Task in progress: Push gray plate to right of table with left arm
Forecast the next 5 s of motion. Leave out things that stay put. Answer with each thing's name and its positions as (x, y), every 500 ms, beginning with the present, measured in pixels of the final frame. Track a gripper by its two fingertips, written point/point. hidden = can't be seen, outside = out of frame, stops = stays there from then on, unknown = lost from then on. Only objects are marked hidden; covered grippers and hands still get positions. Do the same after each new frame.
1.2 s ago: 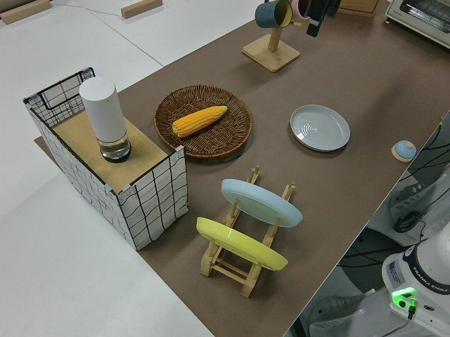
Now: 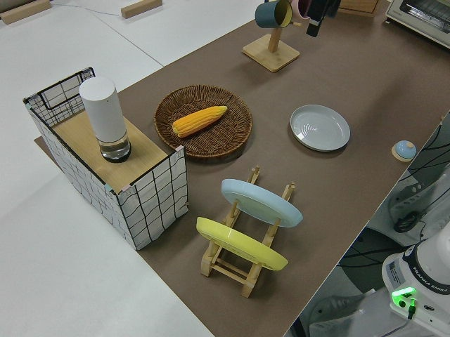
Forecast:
gray plate: (320, 128) (320, 128) (320, 128) (320, 128) (320, 128) (320, 128) (320, 128) (320, 128) (320, 128) (324, 122) (341, 107)
black robot gripper: (311, 36)/(313, 34) (311, 35)/(313, 34) (313, 42)/(315, 41) (316, 51)/(318, 50) (315, 68)/(317, 66) (313, 88)/(315, 87) (311, 108)/(313, 106) (311, 127)/(313, 125) (310, 146)/(312, 144) (317, 146)/(319, 144) (335, 129)/(337, 127)

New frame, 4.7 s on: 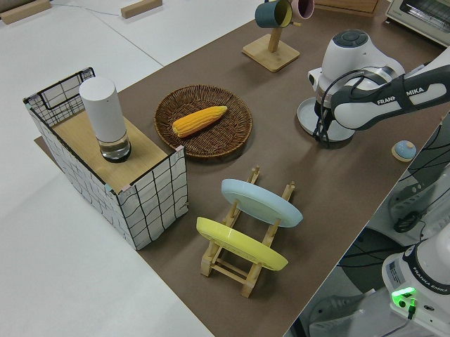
gray plate: (326, 120) (348, 100) (363, 86) (370, 81) (375, 77) stops
black robot gripper: (320, 143)/(322, 141) (343, 122)/(345, 120) (359, 107)/(362, 105) (367, 101)/(369, 100) (370, 98)/(372, 97) (363, 103)/(365, 101) (335, 94)/(337, 93) (320, 83)/(322, 82) (315, 71)/(317, 69) (319, 58)/(321, 56) (322, 45)/(324, 44)

